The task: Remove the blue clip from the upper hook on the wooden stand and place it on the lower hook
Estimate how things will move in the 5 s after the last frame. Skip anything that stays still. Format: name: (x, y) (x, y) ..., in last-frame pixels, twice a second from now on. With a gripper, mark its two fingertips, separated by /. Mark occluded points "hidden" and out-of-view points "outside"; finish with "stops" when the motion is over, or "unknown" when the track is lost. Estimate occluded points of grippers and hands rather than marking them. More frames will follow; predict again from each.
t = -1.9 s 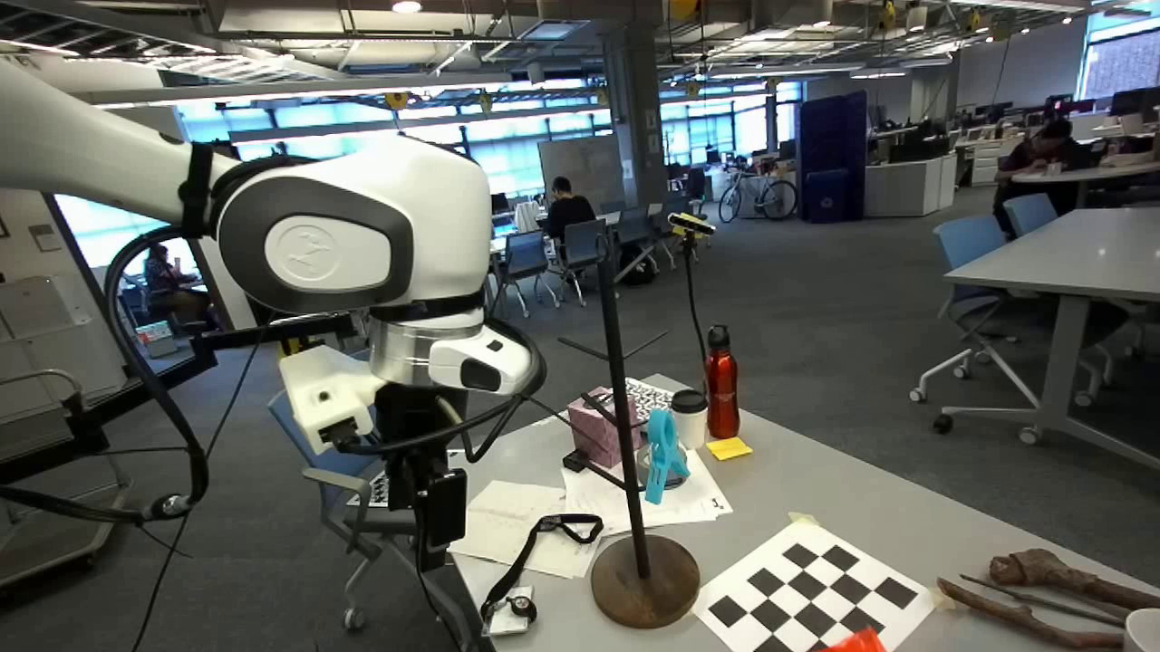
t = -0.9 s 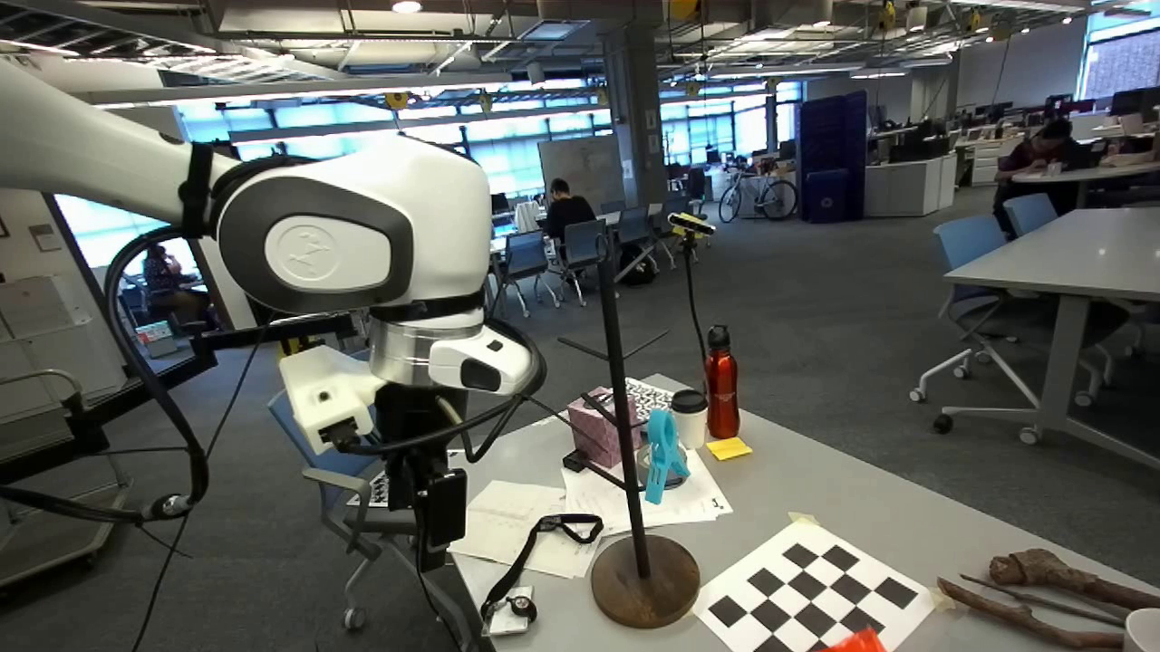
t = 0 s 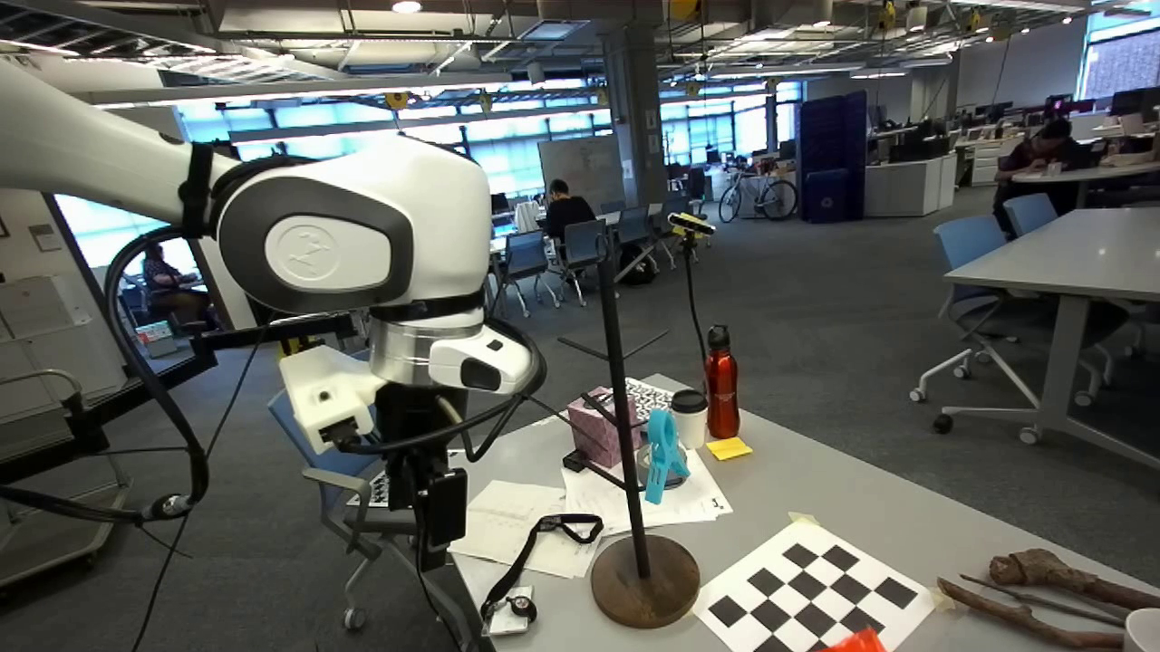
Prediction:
gripper: (433, 566)/(402, 511) (476, 543)/(436, 501) (543, 489)/(496, 463) (559, 481)/(511, 457) (582, 465)/(533, 444) (619, 440)/(568, 423) (638, 441)/(587, 422) (641, 442)/(590, 421) (650, 455)/(597, 437) (664, 441)/(612, 424) (669, 457)/(616, 437)

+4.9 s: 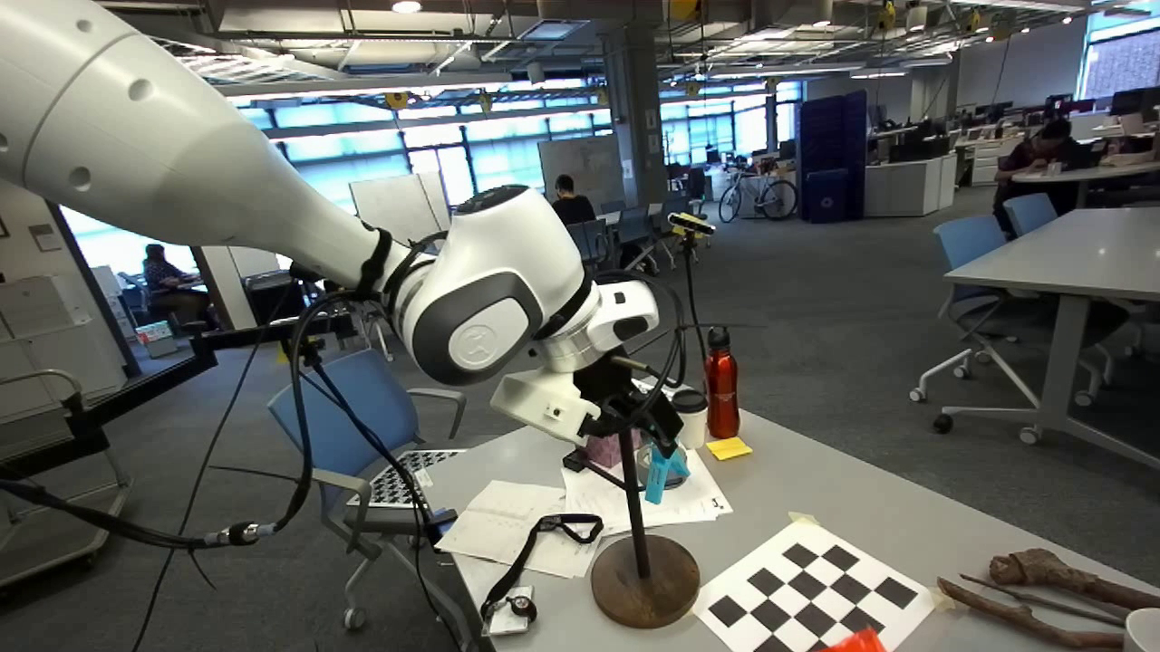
blue clip: (663, 453) (663, 453) (663, 453) (663, 453) (665, 454) (673, 453) (684, 448) (700, 454) (723, 473) (721, 481) (711, 494)
gripper: (669, 452)/(616, 432) (675, 460)/(621, 441) (688, 470)/(630, 454) (689, 468)/(629, 456) (692, 464)/(641, 454) (682, 472)/(664, 468) (685, 469)/(667, 466) (702, 466)/(684, 462) (727, 493)/(708, 487) (725, 498)/(707, 493) (714, 514)/(697, 509)

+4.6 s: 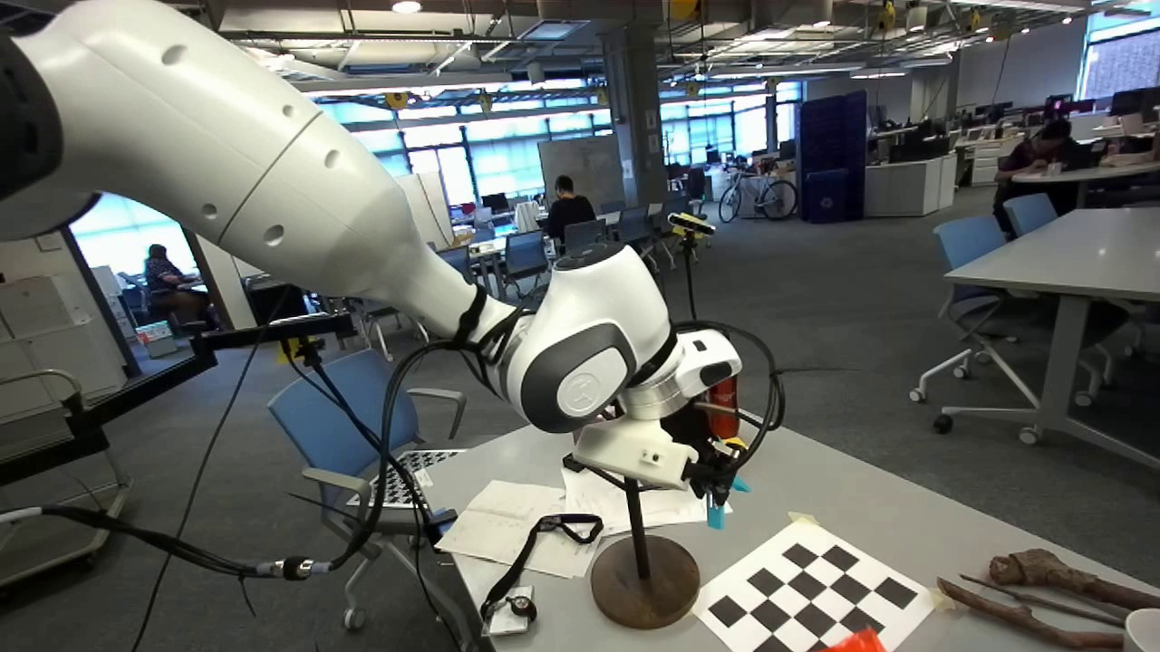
blue clip: (720, 482) (709, 497) (698, 504) (692, 509) (693, 510) (690, 508) (687, 506) (682, 509) (675, 515) stops
gripper: (722, 499)/(705, 495) (712, 516)/(695, 511) (699, 520)/(683, 515) (693, 528)/(676, 524) (698, 526)/(681, 523) (698, 516)/(681, 513) (693, 514)/(676, 512) (687, 527)/(668, 523) (701, 527)/(652, 515) (699, 522)/(643, 506) (692, 546)/(637, 524)

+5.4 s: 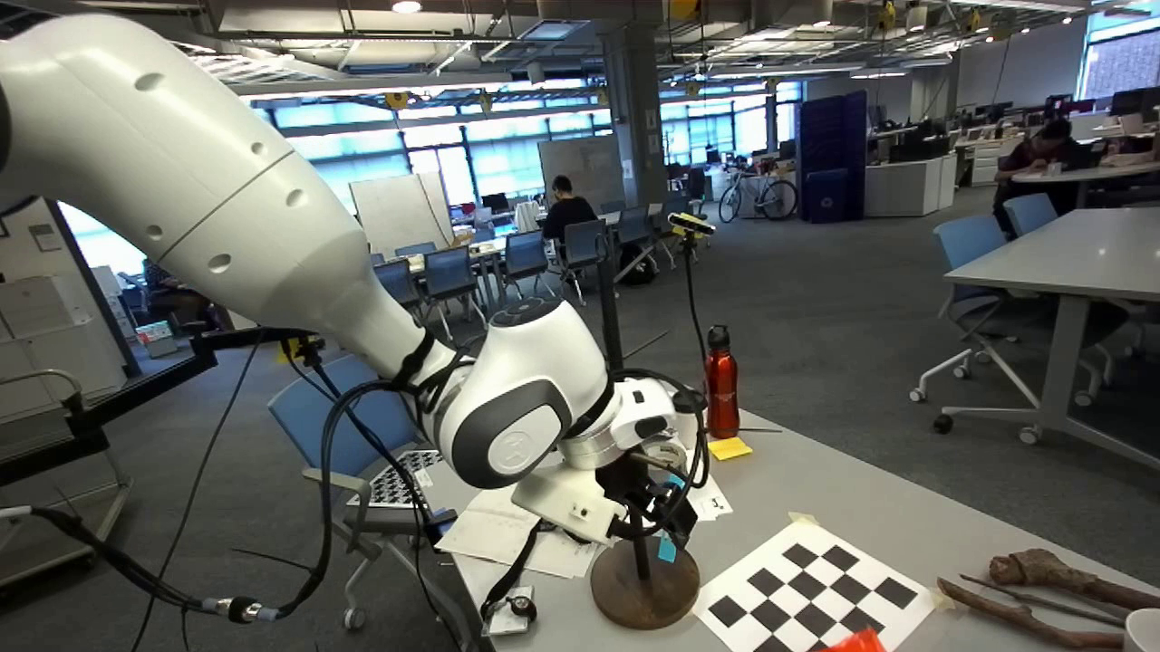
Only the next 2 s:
gripper: (680, 542)/(625, 521) (666, 521)/(609, 502) (655, 468)/(598, 455) (631, 442)/(578, 433) (628, 441)/(575, 432)

